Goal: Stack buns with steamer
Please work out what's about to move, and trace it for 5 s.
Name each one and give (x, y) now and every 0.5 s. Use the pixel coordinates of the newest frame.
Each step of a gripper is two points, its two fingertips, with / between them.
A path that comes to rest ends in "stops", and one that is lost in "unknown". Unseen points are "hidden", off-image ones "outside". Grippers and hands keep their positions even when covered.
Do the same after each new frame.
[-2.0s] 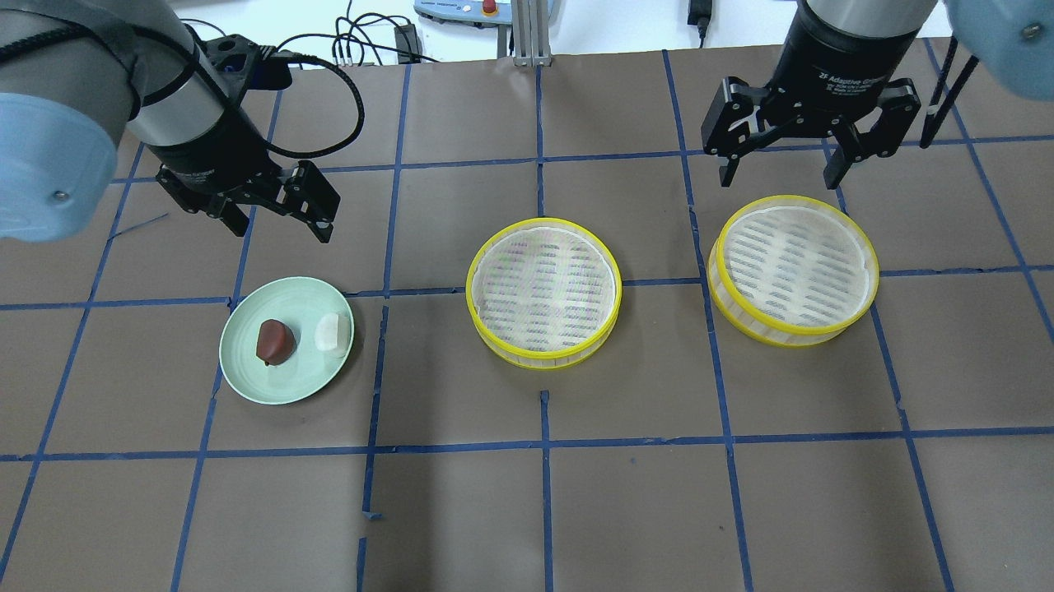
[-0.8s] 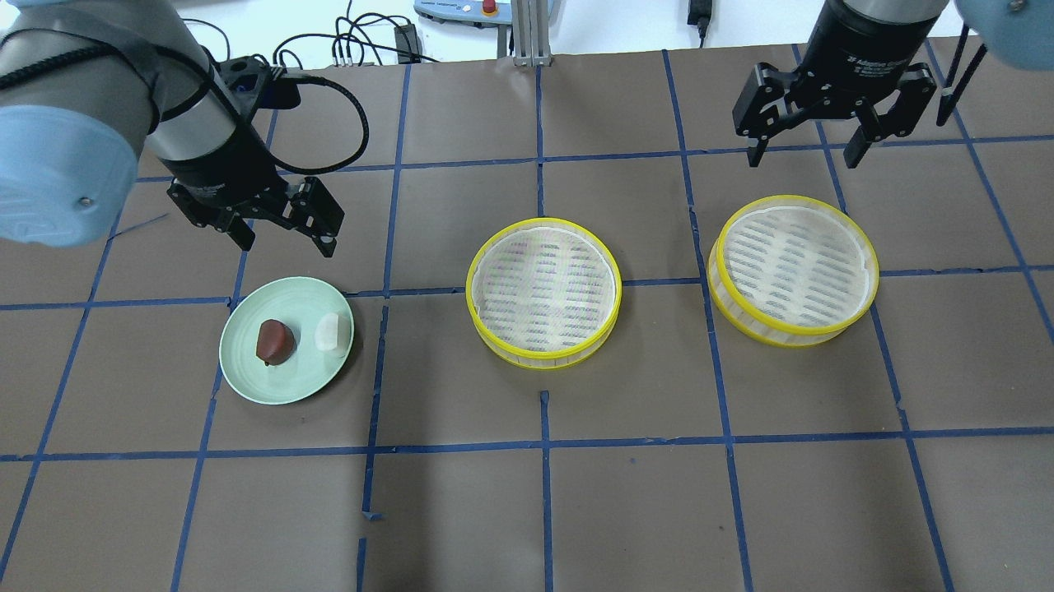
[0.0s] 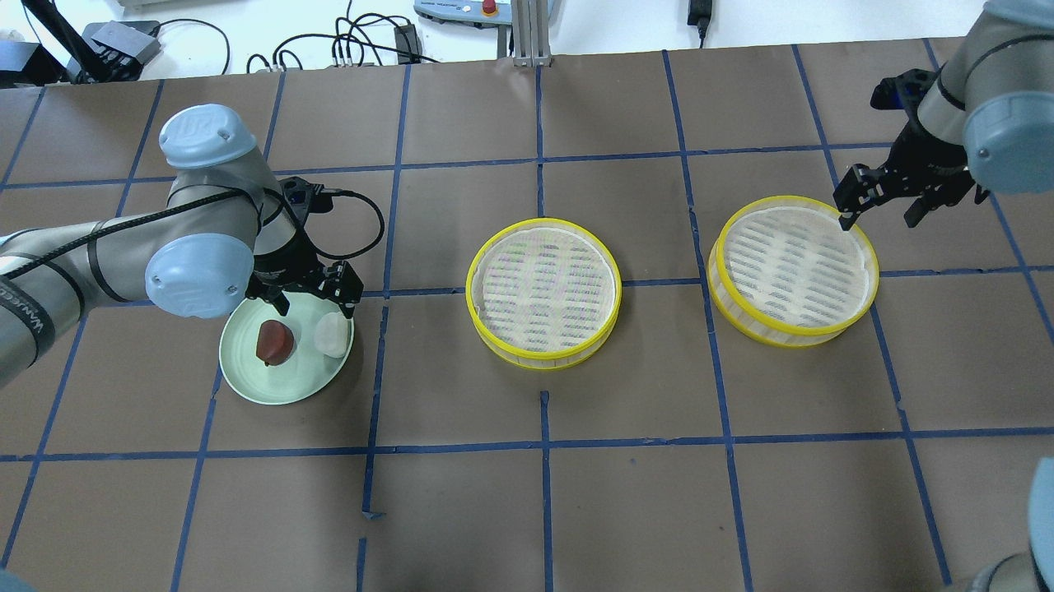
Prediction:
white bun: (331, 334) (331, 334) (331, 338) (334, 331) (357, 276) (453, 252) (519, 250) (573, 265) (573, 265) hidden hidden
yellow steamer basket: (794, 270) (794, 270) (798, 272) (802, 270) (827, 247) (827, 245) (824, 245) (811, 243) (754, 234) (567, 235) (537, 261)
robot's left gripper: (286, 317)/(346, 319) (294, 338)/(350, 339) (304, 352)/(349, 353) (323, 340)/(329, 340) (353, 282)/(357, 282) (468, 257)/(471, 256) (508, 260)/(513, 259) (488, 271)/(531, 259) (392, 255)/(454, 248) (269, 310)/(329, 315) (239, 355)/(294, 361)
robot's right gripper: (843, 224)/(905, 222) (849, 266)/(900, 263) (864, 268)/(880, 268) (875, 263)/(879, 262) (906, 240)/(912, 239) (907, 238)/(912, 238) (904, 238)/(910, 238) (890, 235)/(896, 235) (786, 222)/(792, 221) (649, 241)/(655, 242) (613, 268)/(618, 268)

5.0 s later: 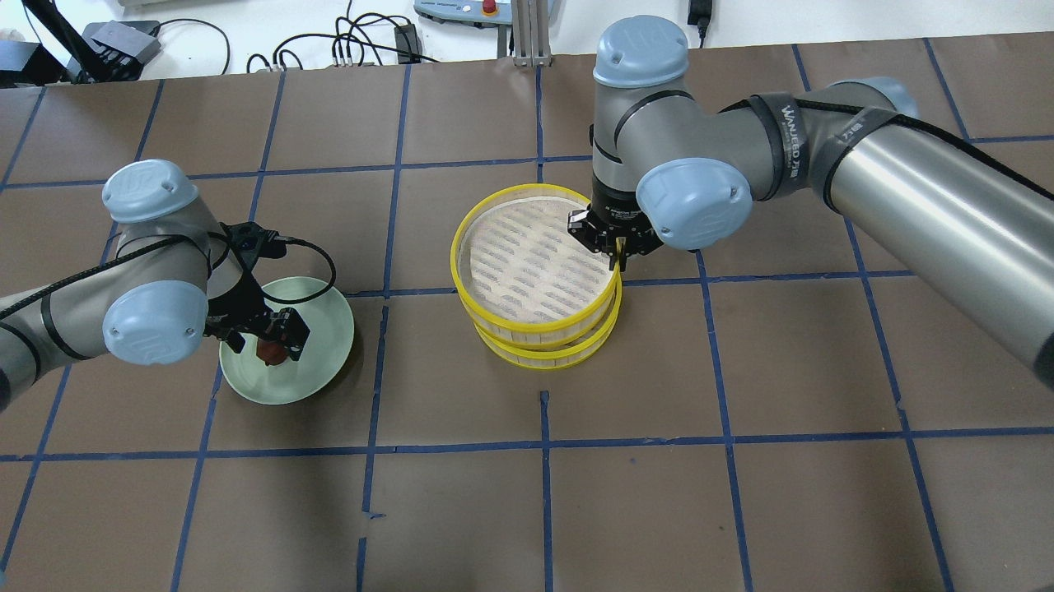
brown bun: (273, 342) (272, 344) (268, 321) (265, 290) (313, 271) (408, 256) (491, 254) (540, 256) (568, 257) (595, 258) (595, 258)
robot's left gripper: (240, 355)/(293, 361) (252, 351)/(288, 355) (259, 320)/(267, 322) (258, 292)/(263, 293) (292, 265)/(297, 265) (393, 252)/(398, 251) (507, 254)/(512, 252) (514, 259)/(536, 251) (485, 261)/(549, 243) (425, 224)/(491, 223) (284, 200)/(359, 203)
robot's right gripper: (613, 269)/(618, 269) (621, 272)/(626, 272) (622, 275)/(627, 275) (620, 277)/(626, 277) (617, 280)/(629, 281) (613, 241)/(676, 242) (689, 194)/(776, 197) (715, 194)/(811, 192) stops

